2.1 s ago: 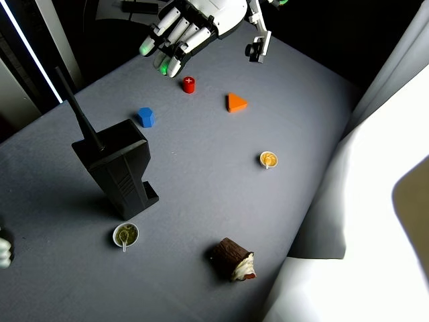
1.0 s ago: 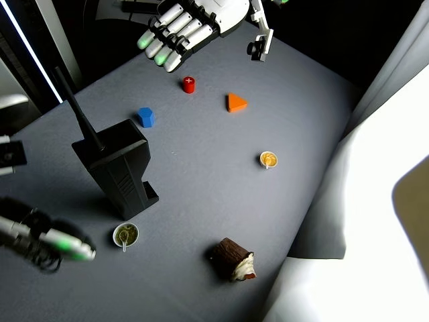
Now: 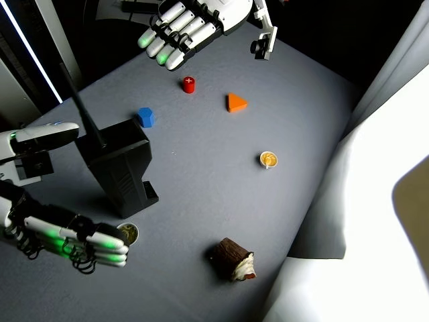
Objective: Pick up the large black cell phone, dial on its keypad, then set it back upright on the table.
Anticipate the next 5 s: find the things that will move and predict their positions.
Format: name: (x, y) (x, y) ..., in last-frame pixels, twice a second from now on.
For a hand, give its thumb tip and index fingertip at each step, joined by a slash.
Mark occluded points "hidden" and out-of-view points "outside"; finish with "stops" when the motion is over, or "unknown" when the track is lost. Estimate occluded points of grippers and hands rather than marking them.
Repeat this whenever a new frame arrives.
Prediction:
large black cell phone: (118, 162) (112, 164) (116, 162) (116, 160) (113, 164) (114, 163) (115, 161) (115, 160) (112, 159) (102, 149) (87, 133)
left robot hand: (78, 129)/(125, 242) (83, 122)/(131, 236) (84, 111)/(136, 222) (87, 82)/(147, 178) (93, 102)/(143, 196) (97, 111)/(145, 197) (100, 120)/(147, 197) (99, 127)/(146, 190) (91, 132)/(140, 169) (73, 126)/(128, 146) (48, 113)/(113, 120)
right robot hand: (193, 34)/(140, 45) (193, 34)/(141, 45) (193, 34)/(140, 45) (193, 34)/(141, 46) (193, 34)/(141, 46) (194, 35)/(141, 47) (194, 36)/(142, 48) (194, 36)/(142, 48) (194, 36)/(141, 47) (198, 44)/(139, 44) (203, 58)/(135, 41)

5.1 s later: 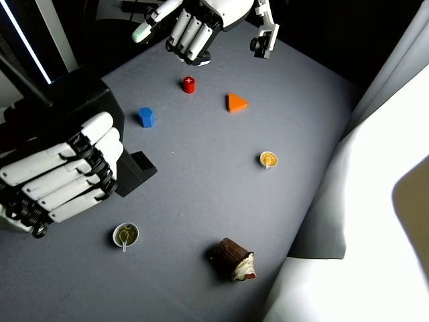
large black cell phone: (84, 130) (75, 125) (70, 134) (82, 132) (92, 133) (96, 131) (99, 130) (101, 131) (104, 135) (112, 140) (121, 147)
left robot hand: (44, 111)/(110, 115) (34, 104)/(104, 102) (28, 116)/(99, 119) (44, 109)/(113, 113) (52, 109)/(123, 111) (56, 107)/(127, 106) (60, 106)/(131, 104) (62, 107)/(132, 107) (64, 111)/(132, 113) (73, 118)/(138, 123) (84, 128)/(146, 134)
right robot hand: (204, 60)/(135, 40) (219, 78)/(151, 68) (215, 93)/(143, 91) (214, 111)/(145, 116) (205, 119)/(132, 127) (224, 118)/(160, 133) (229, 121)/(169, 139) (213, 127)/(151, 146) (197, 122)/(143, 144) (179, 85)/(163, 126) (163, 56)/(173, 117)

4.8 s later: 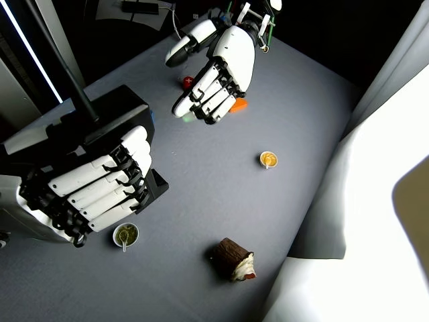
large black cell phone: (117, 143) (128, 153) (136, 161) (143, 169) (149, 174) (149, 171) (149, 173) (149, 174) (148, 175) (147, 175) (145, 174)
left robot hand: (78, 123)/(142, 128) (91, 135)/(152, 143) (102, 144)/(161, 154) (112, 151)/(168, 164) (120, 155)/(176, 171) (123, 153)/(176, 167) (124, 155)/(176, 169) (124, 156)/(176, 170) (124, 157)/(176, 171) (123, 156)/(173, 170) (121, 156)/(170, 169)
right robot hand: (168, 64)/(175, 115) (157, 45)/(171, 121) (155, 45)/(172, 127) (160, 57)/(177, 132) (167, 68)/(182, 137) (160, 66)/(176, 136) stops

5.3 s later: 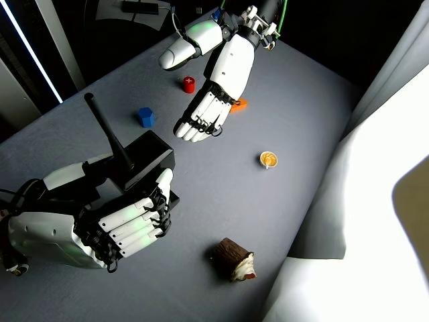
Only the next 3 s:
left robot hand: (120, 156)/(169, 169) (121, 151)/(176, 177) (122, 146)/(183, 185) (116, 145)/(185, 191) (80, 159)/(163, 193) (45, 173)/(142, 194) (16, 184)/(125, 195)

